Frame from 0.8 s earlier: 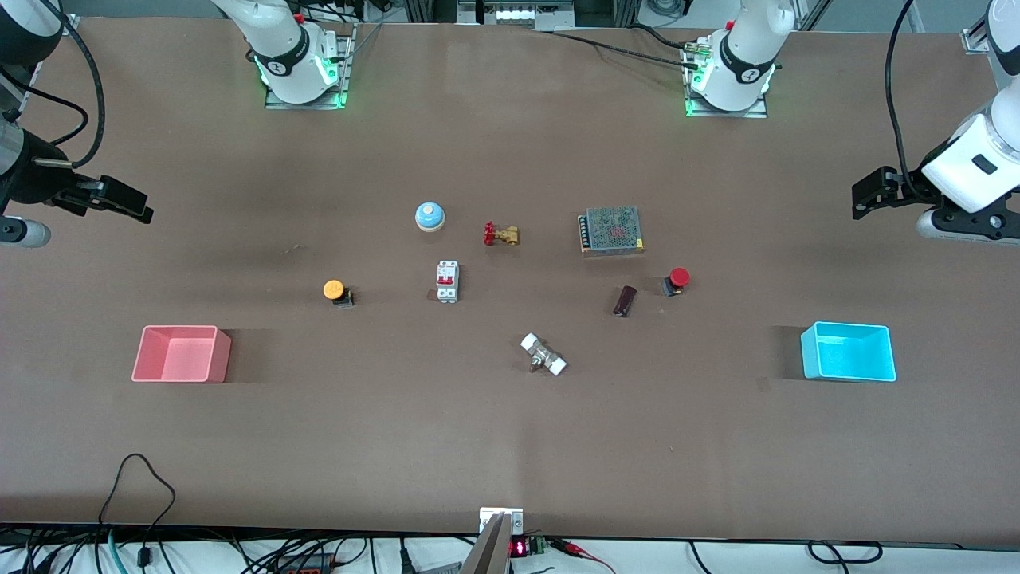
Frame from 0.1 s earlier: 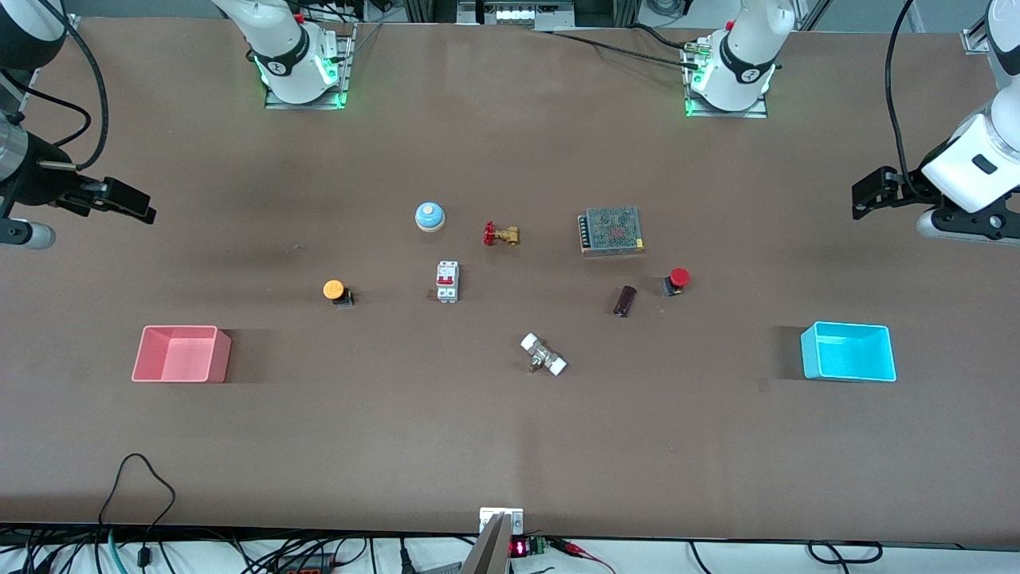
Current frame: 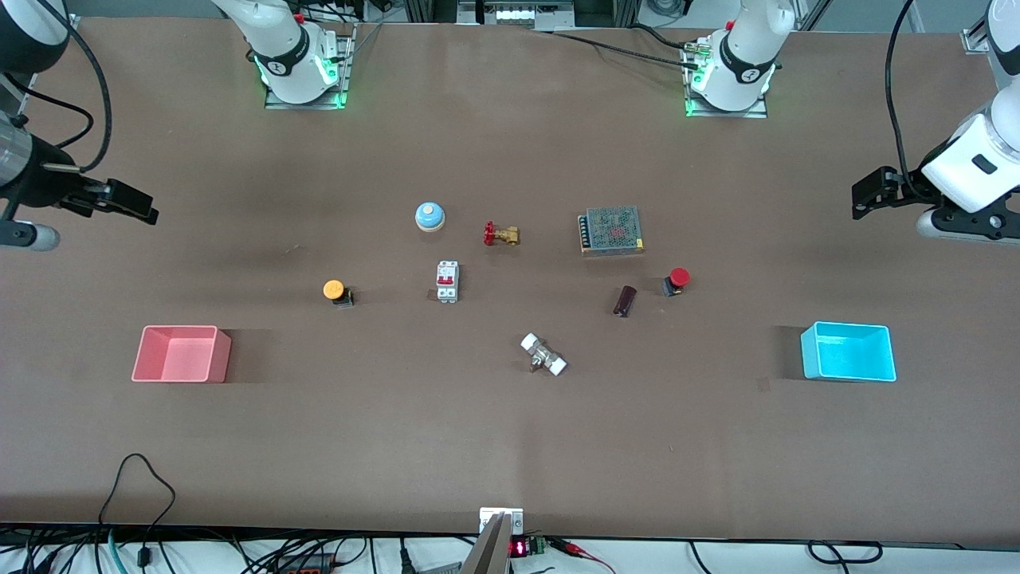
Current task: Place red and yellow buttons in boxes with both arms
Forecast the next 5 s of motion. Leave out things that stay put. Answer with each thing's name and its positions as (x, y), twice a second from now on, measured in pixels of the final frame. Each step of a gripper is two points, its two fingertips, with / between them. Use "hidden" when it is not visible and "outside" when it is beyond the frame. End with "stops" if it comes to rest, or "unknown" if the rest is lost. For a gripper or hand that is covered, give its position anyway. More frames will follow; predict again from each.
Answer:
yellow button: (338, 293) (338, 293) (338, 293) (338, 293) (338, 293) (338, 293) (338, 293) (338, 293) (338, 293) (334, 297) (266, 303)
robot's left gripper: (856, 215)/(921, 221) (856, 215)/(921, 221) (804, 212)/(866, 219) (718, 257)/(771, 258) (682, 299)/(728, 294) (666, 300)/(707, 293) (653, 292)/(692, 285) (657, 290)/(685, 285) (663, 292)/(679, 289) (699, 301)/(717, 299) (782, 326)/(801, 327)
robot's right gripper: (94, 211)/(152, 218) (149, 223)/(204, 225) (229, 255)/(277, 259) (269, 280)/(314, 282) (292, 287)/(335, 287) (307, 294)/(349, 292) (310, 297)/(351, 294) (314, 296)/(352, 293) (327, 294)/(349, 292) (329, 296)/(345, 295) (260, 304)/(279, 303)

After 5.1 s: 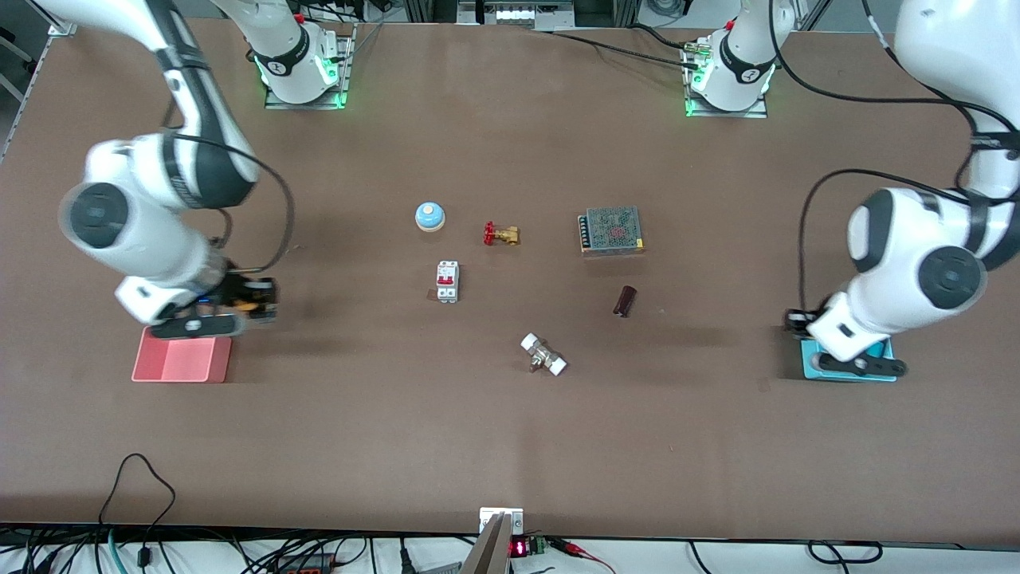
yellow button: (252, 305) (222, 318) (193, 332) (163, 345) (165, 351) (173, 357) (179, 357) stops
robot's left gripper: (797, 331)/(817, 333) (845, 349)/(864, 350) (840, 351)/(859, 352) (836, 349)/(854, 350) (827, 349)/(851, 350) (824, 349)/(861, 351) (843, 345)/(883, 347) (840, 307)/(890, 314) (820, 251)/(879, 256) (812, 219)/(875, 224) (818, 235)/(883, 236)
robot's right gripper: (240, 307)/(260, 306) (162, 327)/(181, 325) (169, 342)/(187, 341) (154, 344)/(172, 344) (155, 347)/(173, 346) (164, 356)/(181, 355) (170, 355)/(187, 355) (168, 355)/(200, 353) (150, 343)/(195, 340) (88, 276)/(144, 269) (82, 213)/(143, 209)

